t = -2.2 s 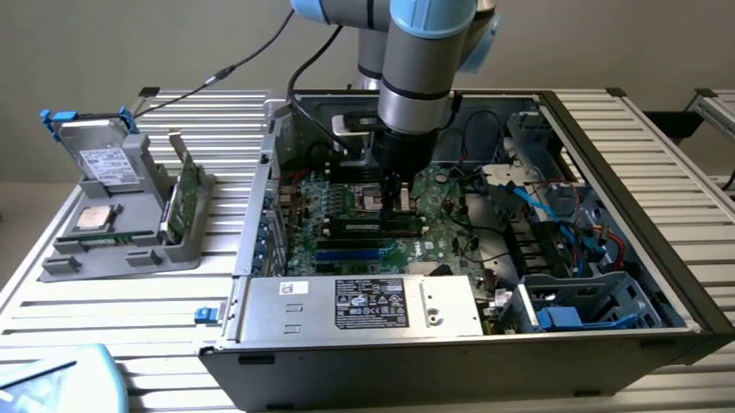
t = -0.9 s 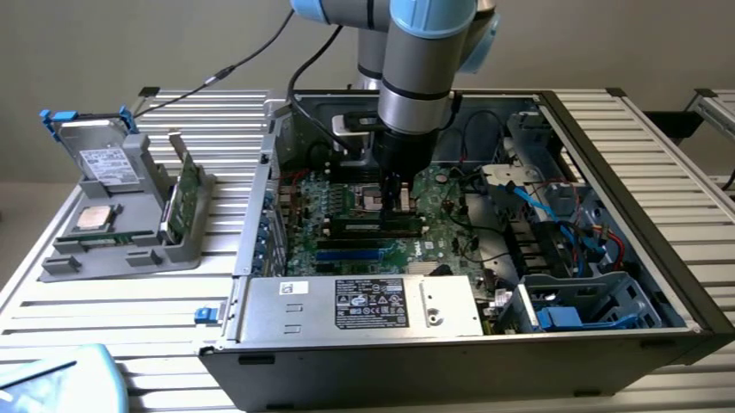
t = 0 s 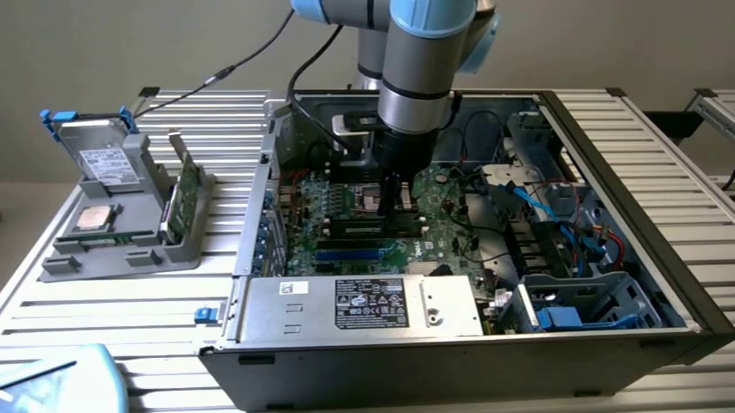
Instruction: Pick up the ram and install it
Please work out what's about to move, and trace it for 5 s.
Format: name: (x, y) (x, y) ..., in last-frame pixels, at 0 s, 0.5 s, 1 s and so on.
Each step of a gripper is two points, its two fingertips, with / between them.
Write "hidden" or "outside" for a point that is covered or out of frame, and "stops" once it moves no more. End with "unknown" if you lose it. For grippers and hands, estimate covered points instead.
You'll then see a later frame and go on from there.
gripper: (385, 217)/(388, 232) (383, 213)/(387, 230) (375, 210)/(379, 227) (374, 210)/(377, 227) (374, 207)/(378, 224) (374, 205)/(378, 223) (375, 208)/(377, 221) (376, 213)/(377, 214) stops

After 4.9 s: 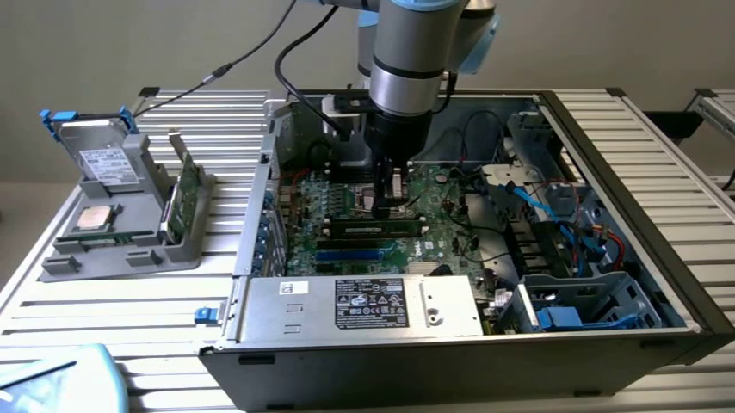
gripper: (380, 214)/(380, 214) (380, 214)/(380, 214) (386, 215)/(386, 215) (398, 218)/(398, 218) (401, 217)/(401, 218) (401, 216)/(401, 216) (401, 216)/(401, 217) (400, 220)/(400, 220) (400, 221)/(400, 222) (400, 219)/(400, 219) (395, 217)/(395, 218)

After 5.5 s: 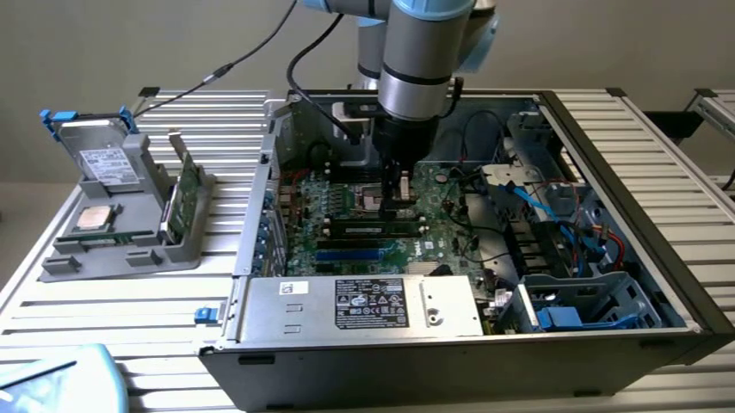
gripper: (385, 216)/(385, 216) (374, 216)/(374, 216) (370, 217)/(370, 217) (370, 219)/(370, 219) (369, 220)/(370, 221) (370, 221)/(370, 221) (370, 221)/(370, 221) (370, 221)/(370, 221) (369, 218)/(369, 218) (371, 218)/(371, 219) (377, 219)/(377, 219)

